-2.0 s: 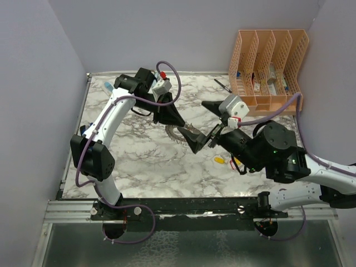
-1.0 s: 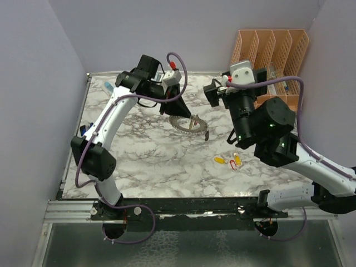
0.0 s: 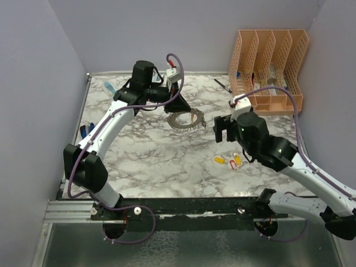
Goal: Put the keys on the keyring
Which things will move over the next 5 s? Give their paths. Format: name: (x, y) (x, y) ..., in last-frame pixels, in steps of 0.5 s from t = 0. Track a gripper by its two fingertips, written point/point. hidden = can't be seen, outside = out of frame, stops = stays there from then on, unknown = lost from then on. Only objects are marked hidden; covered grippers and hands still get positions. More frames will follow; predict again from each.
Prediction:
large metal keyring disc with tagged keys: (186, 120) (185, 120) (184, 121) (184, 123) (184, 124) (184, 125) (184, 125) (184, 125) (184, 125) stops
robot's right gripper: (214, 127)/(234, 120) (187, 149)/(200, 140) (195, 138)/(205, 133) (192, 128)/(202, 124) (186, 125)/(195, 121) (187, 120)/(195, 116) (184, 120)/(191, 117) (188, 117)/(190, 116) (190, 117)/(191, 116) (195, 115)/(196, 115) (191, 113)/(192, 113)

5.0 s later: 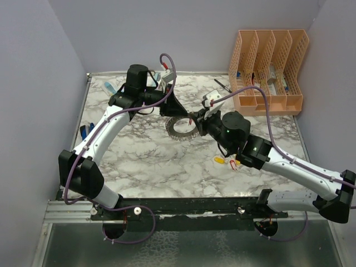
large metal keyring disc with tagged keys: (182, 127) (183, 129) (183, 129) (185, 129) (186, 127) (186, 127) (186, 129) (187, 129) (188, 129) (190, 129) (189, 132)
robot's left gripper: (187, 113)/(187, 113) (187, 115)/(187, 115) (188, 116)/(188, 116) (188, 117)/(188, 117) (188, 116)/(188, 117) (188, 117)/(188, 117) (189, 118)/(189, 119) (189, 119)/(189, 119) (189, 118)/(189, 118) (189, 117)/(189, 118) (190, 121)/(189, 121)
robot's right gripper: (191, 113)/(192, 113) (193, 115)/(194, 114) (193, 114)/(194, 113) (192, 112)/(193, 111) (194, 109)/(195, 108) (193, 109)/(193, 108) (188, 111)/(193, 99) (190, 108)/(200, 90) (191, 105)/(202, 89) (189, 106)/(202, 85) (196, 104)/(204, 92)

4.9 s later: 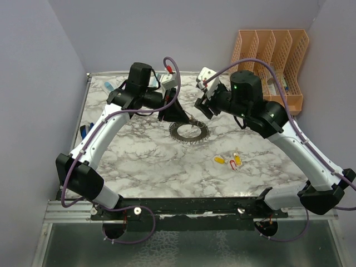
large metal keyring disc with tagged keys: (189, 132) (190, 134) (189, 134) (189, 135) (188, 135) (188, 134) (187, 134) (186, 132) (185, 130) stops
robot's right gripper: (195, 105)/(203, 91) (200, 101)/(203, 96) (194, 114)/(196, 109) (190, 124)/(192, 120) (190, 125)/(191, 123) (190, 127)/(191, 125) (189, 127)/(190, 124) (188, 122)/(190, 120) stops

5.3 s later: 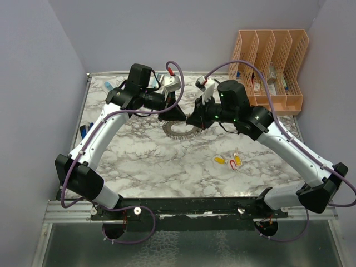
large metal keyring disc with tagged keys: (182, 129) (190, 136) (193, 148) (192, 161) (193, 166) (194, 166) (194, 164) (195, 162) (194, 160) (184, 143) (176, 131)
robot's left gripper: (186, 118)/(186, 119) (187, 112)/(187, 118) (186, 118)/(185, 125) (194, 131)/(190, 139) (196, 142)/(191, 149) (193, 148)/(193, 148) (193, 148)/(193, 148) (192, 151)/(191, 152) (192, 149)/(191, 150) (168, 104)/(168, 105) (154, 92)/(154, 93)
robot's right gripper: (187, 120)/(188, 120) (193, 124)/(193, 123) (194, 138)/(194, 137) (194, 149)/(194, 148) (194, 151)/(194, 151) (194, 153)/(194, 152) (196, 151)/(196, 150) (198, 149)/(198, 148) (198, 148)/(198, 147) (192, 134)/(192, 134) (181, 123)/(182, 123)

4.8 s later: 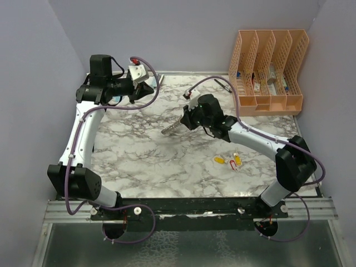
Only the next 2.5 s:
large metal keyring disc with tagged keys: (174, 126) (181, 142) (197, 131) (212, 122) stops
robot's left gripper: (154, 90)/(154, 91) (154, 95)/(154, 96) (154, 95)/(154, 96) (154, 94)/(155, 95) (151, 88)/(155, 94) (130, 80)/(144, 90)
robot's right gripper: (181, 121)/(181, 121) (192, 149)/(193, 148) (209, 137)/(210, 137) (217, 131)/(229, 132) (219, 121)/(237, 121) (219, 117)/(238, 116)

